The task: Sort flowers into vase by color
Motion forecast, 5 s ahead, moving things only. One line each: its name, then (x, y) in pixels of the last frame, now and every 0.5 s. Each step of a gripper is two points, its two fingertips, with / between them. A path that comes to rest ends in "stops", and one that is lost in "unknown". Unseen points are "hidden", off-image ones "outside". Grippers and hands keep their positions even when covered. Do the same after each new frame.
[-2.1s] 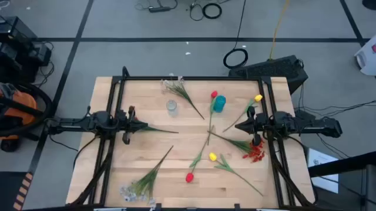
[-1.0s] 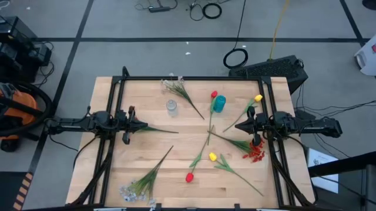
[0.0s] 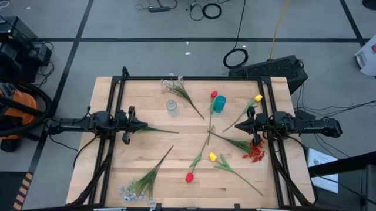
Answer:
red tulip: (199, 157) (199, 157) (199, 157) (199, 157) (198, 157) (198, 157) (199, 150) (200, 134) (213, 107) (219, 88) (222, 74)
robot's right gripper: (235, 127)/(235, 127) (234, 124)/(234, 124) (218, 126)/(218, 126) (206, 149)/(206, 149) (199, 164)/(198, 163) (198, 165)/(195, 162) (194, 154)/(194, 154) (192, 141)/(192, 141) (206, 111)/(206, 111) (223, 72)/(223, 72) (222, 68)/(222, 68)

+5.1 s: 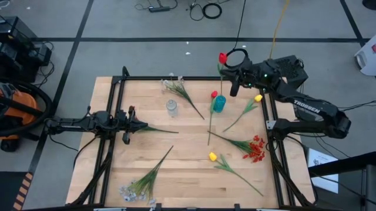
red tulip: (222, 72) (221, 86) stops
robot's left gripper: (147, 126)/(147, 126) (147, 126)/(147, 126) (147, 126)/(147, 126) (147, 126)/(147, 126) (147, 126)/(147, 126) (147, 124)/(147, 124) (146, 123)/(146, 123) (148, 118)/(148, 118) (164, 131)/(164, 131) (159, 132)/(159, 132) (150, 128)/(151, 127)
robot's right gripper: (220, 71)/(220, 71) (219, 84)/(220, 84) (219, 86)/(222, 82) (228, 89)/(230, 86) (234, 96)/(235, 95) (242, 113)/(242, 113) (237, 136)/(237, 136) (238, 138)/(238, 138) (243, 136)/(243, 136) (237, 144)/(237, 144) (234, 145)/(234, 145)

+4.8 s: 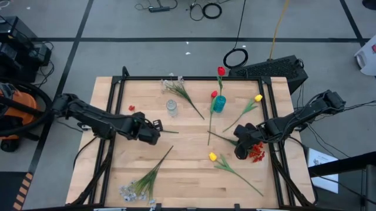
red flower bunch: (143, 125) (143, 125) (143, 125) (143, 125) (142, 125) (143, 115) (152, 104) (174, 92) (187, 90) (194, 95) (198, 99)
robot's left gripper: (151, 128)/(151, 128) (147, 130)/(152, 128) (148, 127)/(152, 124) (151, 129)/(155, 126) (149, 131)/(153, 128) (150, 129)/(150, 129) (149, 101)/(150, 101) (169, 88)/(170, 88) (194, 105)/(194, 105) (199, 109)/(199, 109) (199, 110)/(199, 110)
robot's right gripper: (235, 145)/(235, 145) (234, 145)/(234, 145) (233, 146)/(233, 146) (232, 146)/(232, 146) (232, 146)/(232, 146) (229, 147)/(229, 147) (228, 145)/(228, 145) (219, 138)/(219, 138) (214, 123)/(214, 123) (207, 118)/(208, 116) (198, 118)/(200, 112)

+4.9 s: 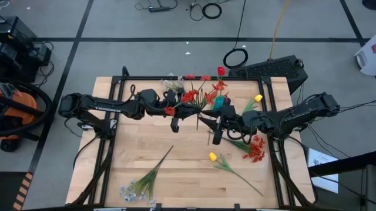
red flower bunch: (198, 98) (197, 100) (199, 101) (212, 98) (224, 95) (231, 90) (230, 81) (227, 77) (223, 79) (220, 82) (220, 85)
robot's left gripper: (199, 110)/(199, 110) (199, 113)/(199, 113) (200, 112)/(199, 115) (196, 107)/(196, 113) (176, 102)/(176, 106) (159, 107)/(159, 110) stops
robot's right gripper: (199, 117)/(201, 112) (195, 118)/(197, 113) (196, 116)/(196, 116) (206, 106)/(206, 106) (227, 104)/(227, 104) (224, 109)/(224, 109) (224, 92)/(224, 92) (224, 86)/(224, 86) (219, 90)/(219, 90) (219, 93)/(221, 91) (223, 98)/(226, 94)

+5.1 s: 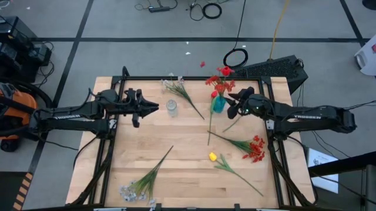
pale blue flower bunch: (145, 182) (145, 182) (145, 182) (145, 182) (145, 182) (145, 182) (145, 182) (145, 182) (167, 170) (188, 158) (203, 143)
robot's left gripper: (158, 105)/(158, 107) (158, 101)/(159, 103) (165, 113)/(166, 115) (162, 127)/(160, 130) (164, 131)/(159, 134) (160, 152)/(154, 152) (160, 162)/(155, 161) (161, 164)/(157, 162) (161, 159)/(160, 159) (166, 154)/(166, 155) (189, 139)/(188, 140)
robot's right gripper: (225, 98)/(228, 95) (240, 100)/(241, 99) (244, 102)/(244, 102) (244, 102)/(244, 102) (245, 107)/(245, 107) (245, 107)/(245, 107) (244, 109)/(245, 109) (244, 110)/(244, 110) (244, 110)/(244, 110) (244, 110)/(244, 110) (243, 115)/(243, 115)

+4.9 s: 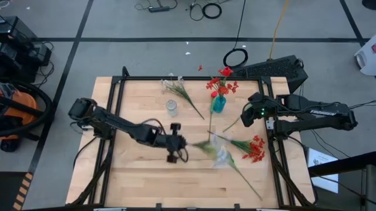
pale blue flower bunch: (206, 149) (192, 122) (178, 94) (167, 73) (168, 76) (170, 81) (173, 85) stops
robot's left gripper: (187, 143)/(187, 143) (182, 118)/(182, 118) (168, 92)/(168, 92) (169, 91)/(170, 91) (169, 94)/(169, 94) (168, 96)/(169, 97) (170, 99)/(171, 100) (169, 99)/(172, 103) (164, 96)/(166, 101) (154, 103)/(156, 104) (146, 114)/(146, 114)
robot's right gripper: (243, 113)/(243, 113) (243, 119)/(243, 119) (239, 113)/(239, 113) (238, 110)/(238, 110) (238, 109)/(238, 109) (238, 108)/(238, 108) (237, 109)/(237, 109) (236, 110)/(236, 110) (236, 113)/(236, 113) (236, 114)/(236, 114) (229, 126)/(229, 126)

